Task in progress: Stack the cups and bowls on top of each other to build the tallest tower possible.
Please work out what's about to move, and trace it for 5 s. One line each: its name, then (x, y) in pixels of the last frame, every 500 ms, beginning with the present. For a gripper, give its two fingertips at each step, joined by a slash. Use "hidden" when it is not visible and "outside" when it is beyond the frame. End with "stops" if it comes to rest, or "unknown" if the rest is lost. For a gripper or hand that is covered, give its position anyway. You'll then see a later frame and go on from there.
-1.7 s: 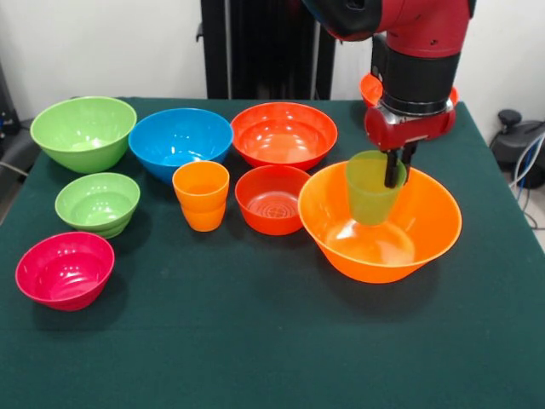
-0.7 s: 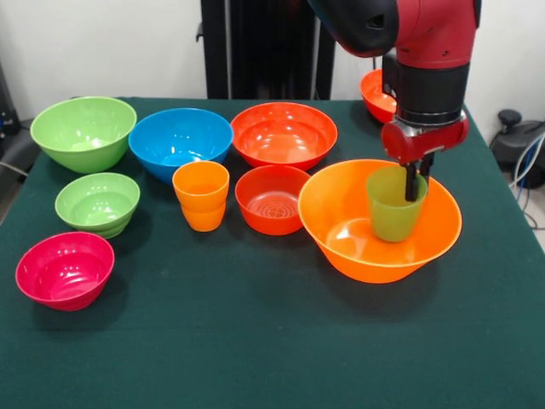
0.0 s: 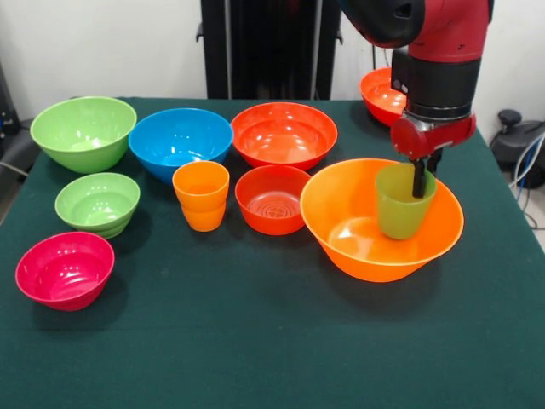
green plastic cup: (405, 200) (398, 202) (389, 206) (388, 209) (389, 213) (389, 219) (382, 223) (370, 222) (360, 219) (352, 214) (353, 208)
gripper: (426, 196)/(426, 196) (420, 197)/(420, 197) (410, 204)/(410, 204) (410, 205)/(410, 205) (411, 208)/(411, 208) (414, 216)/(414, 216) (407, 219)/(407, 219) (392, 218)/(392, 218) (384, 216)/(384, 216) (375, 210)/(375, 210) (379, 206)/(379, 206)

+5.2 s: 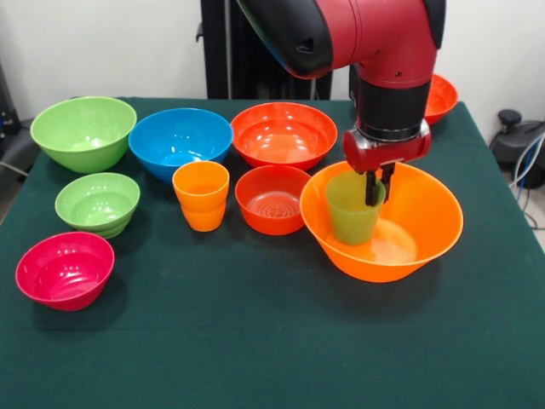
green plastic cup: (355, 207) (357, 206) (363, 204) (371, 203) (379, 202) (386, 204) (384, 210) (381, 213) (380, 213) (377, 209) (374, 206)
gripper: (381, 204)/(381, 204) (382, 203)/(382, 203) (391, 202)/(391, 202) (397, 201)/(397, 201) (407, 202)/(407, 202) (414, 213)/(414, 213) (410, 221)/(410, 221) (407, 221)/(407, 221) (405, 217)/(402, 218) (409, 209)/(382, 216) (405, 207)/(378, 214)

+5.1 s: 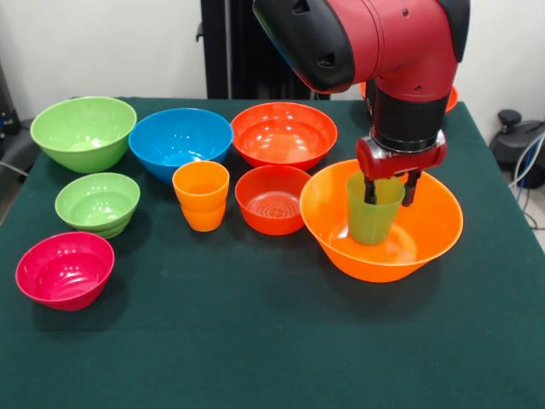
green plastic cup: (374, 206) (365, 207) (361, 208) (361, 208) (361, 208) (365, 209) (370, 209) (374, 209) (378, 210) stops
gripper: (405, 207)/(378, 214) (390, 210)/(389, 210) (389, 210)/(389, 210) (389, 210)/(389, 210) (389, 210)/(389, 210) (392, 210)/(392, 210) (397, 210)/(397, 210) (400, 210)/(400, 210) (417, 207)/(391, 214) (418, 207)/(391, 214) (424, 197)/(396, 204)

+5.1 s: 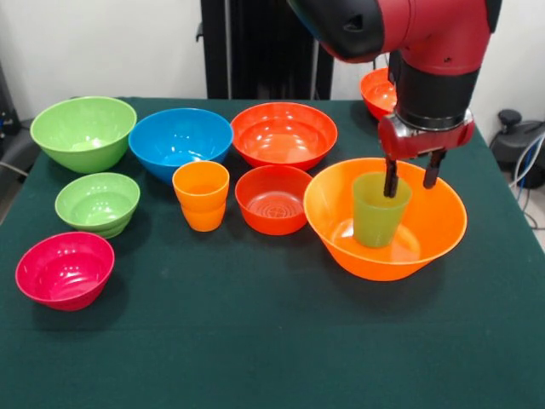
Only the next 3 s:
gripper: (426, 193)/(398, 200) (426, 174)/(398, 180) (401, 168)/(371, 173) (321, 142)/(291, 148) (251, 118)/(221, 125) (211, 90)/(181, 96) (236, 104)/(207, 112)

